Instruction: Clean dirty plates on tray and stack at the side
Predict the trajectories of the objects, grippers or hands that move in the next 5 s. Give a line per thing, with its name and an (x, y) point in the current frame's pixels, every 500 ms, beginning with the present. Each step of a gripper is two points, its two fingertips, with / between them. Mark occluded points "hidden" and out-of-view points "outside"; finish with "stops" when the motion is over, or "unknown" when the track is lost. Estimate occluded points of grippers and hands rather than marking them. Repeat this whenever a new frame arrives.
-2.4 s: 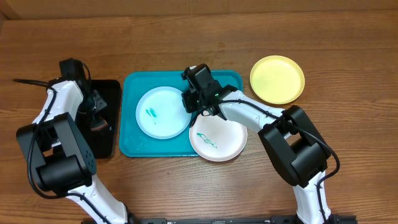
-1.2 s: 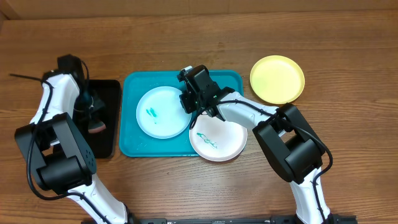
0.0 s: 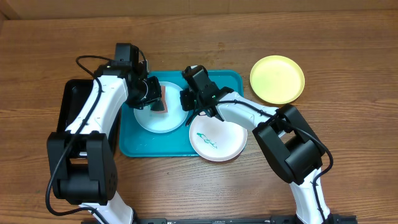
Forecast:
light blue plate: (161, 107) (162, 106) (163, 106) (163, 106) (163, 106) (163, 106) (163, 106) (163, 106) (163, 105) (165, 100) (170, 79)
green and pink sponge: (159, 100) (159, 101) (152, 104) (147, 104) (159, 105) (150, 114) (161, 112) (159, 115) (138, 99) (113, 93) (93, 104)
left gripper: (155, 103)/(160, 96) (155, 104)/(161, 97) (148, 107)/(156, 102) (143, 106)/(152, 102) (154, 107)/(163, 103) (145, 114)/(154, 112) (156, 112)/(166, 110) (155, 115)/(164, 113) (134, 100)/(143, 98) (109, 93)/(118, 90) (88, 103)/(96, 100)
right gripper: (183, 102)/(187, 104) (184, 101)/(187, 103) (184, 101)/(187, 103) (184, 101)/(187, 103) (184, 101)/(187, 103) (184, 101)/(187, 103) (184, 101)/(187, 103) (184, 101)/(187, 103) (184, 101)/(187, 103) (185, 98)/(188, 100) (185, 83)/(189, 85)

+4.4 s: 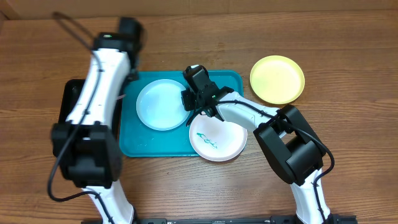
light blue plate: (164, 105) (169, 84) (176, 69) (200, 66) (226, 64) (258, 65) (278, 72) (277, 79) stops
white plate: (218, 134) (218, 134) (218, 134) (218, 134) (218, 134) (218, 134) (218, 134) (216, 133) (211, 129) (205, 125) (192, 115)
green and pink sponge: (117, 91) (97, 102) (85, 109) (85, 108) stops
left gripper: (113, 91)/(122, 88) (92, 101)/(100, 98) (80, 108)/(87, 104) (80, 107)/(87, 103) stops
right gripper: (185, 101)/(188, 103) (185, 86)/(189, 88) (186, 75)/(190, 77) (214, 70)/(217, 72) (245, 65)/(248, 68) (278, 66)/(281, 69) (297, 72)/(300, 76) (285, 81)/(288, 85) (260, 91)/(264, 95) (236, 102)/(240, 104) (213, 103)/(217, 105)

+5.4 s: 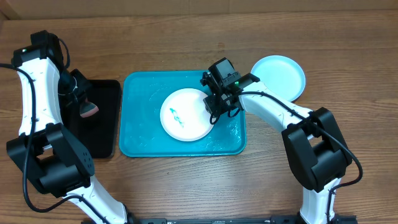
white plate: (188, 114) (188, 114) (183, 114) (183, 114) (183, 114) (183, 115) (180, 114) (178, 109) stops
green and pink sponge: (87, 106) (88, 104) (101, 121) (101, 121) (99, 120) (91, 113) (124, 97) (163, 98) (177, 108) (164, 113) (172, 95)
left gripper: (81, 105)/(89, 101) (83, 103)/(90, 99) (96, 120)/(104, 116) (96, 121)/(104, 117) (94, 120)/(102, 116) (86, 112)/(95, 108) (119, 99)/(125, 93) (160, 101)/(166, 95) (174, 111)/(181, 106) (159, 114)/(169, 112) (168, 96)/(177, 94)
right gripper: (208, 105)/(212, 107) (207, 103)/(211, 105) (205, 103)/(209, 105) (203, 103)/(207, 105) (202, 104)/(205, 106) (203, 104)/(206, 106) (202, 103)/(206, 104) stops

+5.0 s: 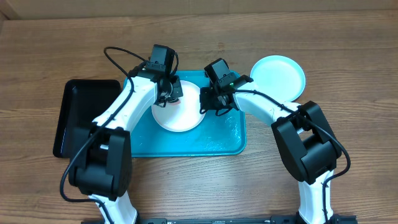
white plate: (178, 106) (178, 106) (178, 106) (178, 106) (178, 106) (178, 105) (178, 99) (177, 94) (185, 78) (193, 62) (213, 78)
green and pink sponge: (172, 95) (179, 101) (179, 96) (187, 98) (164, 98) (142, 100) (118, 110) (95, 120) (93, 119) stops
left gripper: (168, 96)/(177, 94) (175, 102)/(184, 100) (175, 97)/(184, 95) (182, 99)/(191, 96) (160, 99)/(169, 96) (138, 100)/(147, 98) (114, 111)/(123, 108) (90, 121)/(98, 117) (84, 108)/(99, 100) (77, 95)/(100, 83) (77, 95)/(100, 83)
right gripper: (201, 100)/(204, 102) (201, 100)/(204, 102) (201, 100)/(204, 102) (201, 100)/(204, 102) (201, 100)/(204, 102) (200, 100)/(203, 102) (197, 98)/(201, 100) (195, 96)/(198, 98) (196, 83)/(200, 82) (197, 70)/(201, 67) (227, 80)/(231, 81)

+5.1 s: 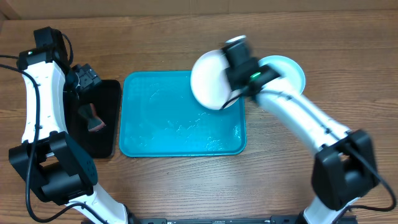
white plate: (215, 80) (262, 75) (281, 76) (277, 79) stops
right gripper: (231, 81)/(235, 83) (283, 80)/(286, 83) (297, 79)/(302, 86) (282, 88)/(289, 100) (272, 119)/(281, 134) (270, 133)/(279, 146) (271, 133)/(297, 136) (284, 132)/(317, 130) (290, 126)/(323, 123) stops

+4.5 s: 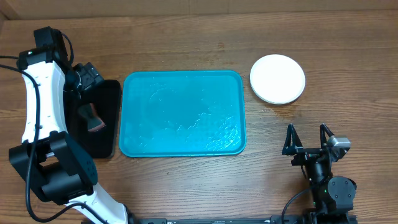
left gripper: (78, 94)/(103, 81) (78, 94)/(103, 81) (79, 97)/(103, 83) (81, 101)/(104, 86) (91, 110)/(125, 102) (100, 117)/(141, 116) (103, 123)/(142, 122) (106, 128)/(143, 127) stops

